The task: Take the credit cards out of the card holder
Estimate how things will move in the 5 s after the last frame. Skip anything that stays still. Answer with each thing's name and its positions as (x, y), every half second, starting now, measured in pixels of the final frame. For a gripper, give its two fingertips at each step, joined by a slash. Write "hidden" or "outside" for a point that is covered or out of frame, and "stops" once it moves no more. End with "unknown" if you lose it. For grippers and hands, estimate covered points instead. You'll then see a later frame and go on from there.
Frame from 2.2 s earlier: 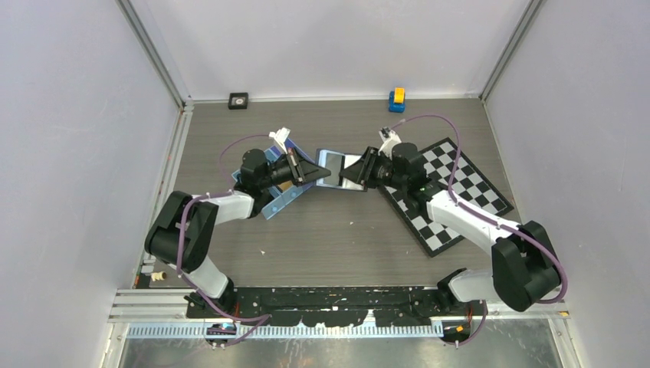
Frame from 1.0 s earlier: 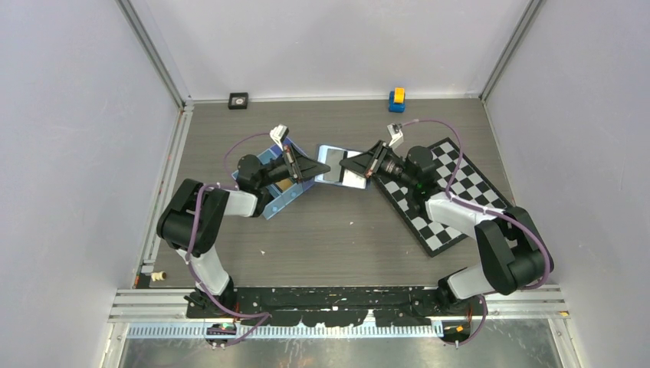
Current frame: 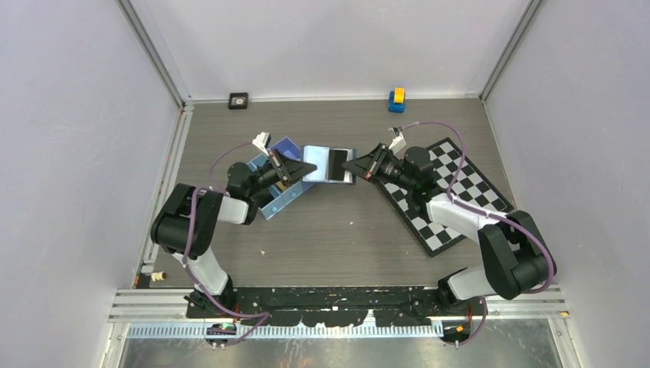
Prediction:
dark blue card holder: (329, 165) (309, 159) (275, 146) (258, 149) (242, 153) (236, 155) (254, 155) (292, 160) (330, 169) (342, 179) (339, 183)
black credit card: (337, 165) (344, 168) (317, 183) (284, 189) (270, 189) (261, 192) (260, 195) (261, 196) (261, 196) hidden hidden
robot's left gripper: (316, 166)/(316, 166) (297, 162)/(297, 162) (266, 155)/(266, 155) (249, 161)/(249, 160) (229, 165)/(230, 165) (231, 168)/(231, 167) (243, 166)/(243, 166) (286, 170)/(286, 170) (319, 175)/(319, 175) (328, 181)/(329, 181) (327, 178)/(331, 178)
robot's right gripper: (344, 165)/(344, 165) (351, 168)/(351, 168) (324, 181)/(324, 181) (291, 187)/(291, 187) (268, 180)/(268, 180) (266, 191)/(270, 190) (291, 193)/(300, 191) (327, 194)/(352, 186) (331, 188)/(353, 182) (343, 185)/(348, 183) (343, 186)/(345, 186)

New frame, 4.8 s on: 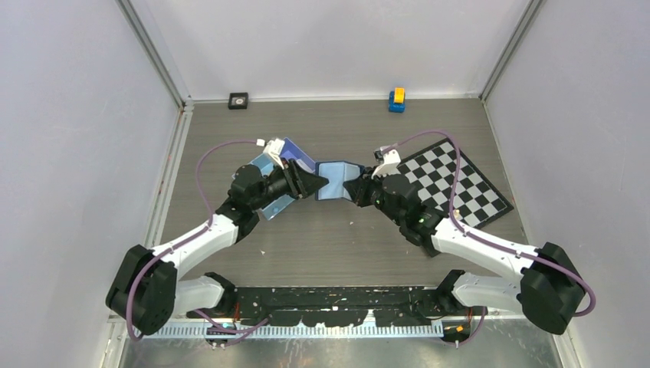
dark blue card holder: (340, 181) (338, 187) (339, 191) (344, 196) (346, 210) (344, 205) (343, 199) (341, 195) (342, 195) (339, 196) (334, 196)
robot's left gripper: (321, 178)/(328, 179) (327, 180)/(328, 180) (328, 184)/(329, 184) (329, 194)/(333, 193) (334, 196)/(336, 195) (330, 191)/(332, 191) (327, 188)/(328, 187) (330, 183)/(331, 182) (334, 183)/(335, 183) (340, 190)/(348, 188) (331, 182)/(337, 181)
robot's right gripper: (345, 183)/(347, 183) (339, 190)/(341, 190) (341, 194)/(343, 194) (348, 191)/(356, 190) (337, 195)/(345, 194) (369, 184)/(371, 184) (376, 193)/(376, 193) (364, 201)/(364, 201) (344, 197)/(344, 197) stops

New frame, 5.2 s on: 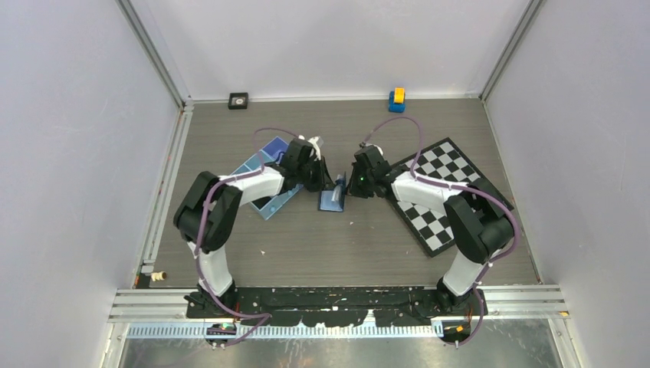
dark blue card holder: (332, 196) (327, 195) (321, 195) (320, 192) (321, 192) (316, 196) stops
robot's left gripper: (335, 188)/(336, 188) (325, 181)/(326, 180) (329, 183)/(329, 183) (325, 190)/(326, 190) (329, 187)/(330, 187) (295, 175)/(311, 176) (249, 168)/(277, 169) (228, 182)/(256, 181) (228, 183)/(253, 182) (221, 174)/(248, 173) (221, 174)/(249, 172)
robot's right gripper: (346, 193)/(346, 193) (336, 192)/(336, 192) (334, 196)/(334, 196) (347, 189)/(347, 189) (367, 176)/(367, 176) (382, 167)/(401, 170) (429, 157)/(452, 165) (430, 176)/(453, 182) stops

